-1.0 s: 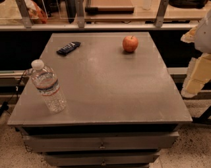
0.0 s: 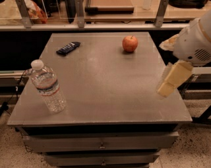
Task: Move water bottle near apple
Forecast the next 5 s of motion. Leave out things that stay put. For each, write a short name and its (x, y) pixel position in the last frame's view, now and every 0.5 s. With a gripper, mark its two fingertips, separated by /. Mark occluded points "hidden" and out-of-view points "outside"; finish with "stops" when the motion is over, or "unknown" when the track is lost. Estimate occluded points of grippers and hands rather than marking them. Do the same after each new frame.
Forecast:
clear plastic water bottle: (49, 88) (49, 88) (49, 88) (49, 88) (49, 88) (49, 87) (49, 86) (68, 75) (105, 49) (111, 45) (132, 28)
white robot gripper with yellow fingers: (160, 96)/(161, 46) (127, 97)/(134, 48) (95, 97)/(107, 51) (74, 101)/(90, 54) (54, 105)/(72, 58) (39, 104)/(57, 63) (33, 94)/(47, 70) (55, 79)/(68, 60) (95, 52)/(107, 34) (100, 48)/(114, 30) (122, 29)/(136, 14)

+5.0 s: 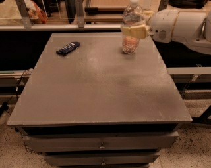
clear plastic water bottle: (132, 28) (148, 20) (156, 19) (155, 23) (157, 26) (153, 30) (150, 32) (149, 32) stops
white robot gripper with yellow fingers: (122, 29)/(136, 14) (138, 21)/(151, 9) (146, 20)/(159, 10) (146, 22)/(158, 13) (148, 25)/(160, 18) (146, 28)/(157, 22) (143, 30)/(154, 25) (142, 31)/(153, 25) (139, 33)/(152, 25) (138, 37)/(157, 23) (143, 37)/(163, 20)

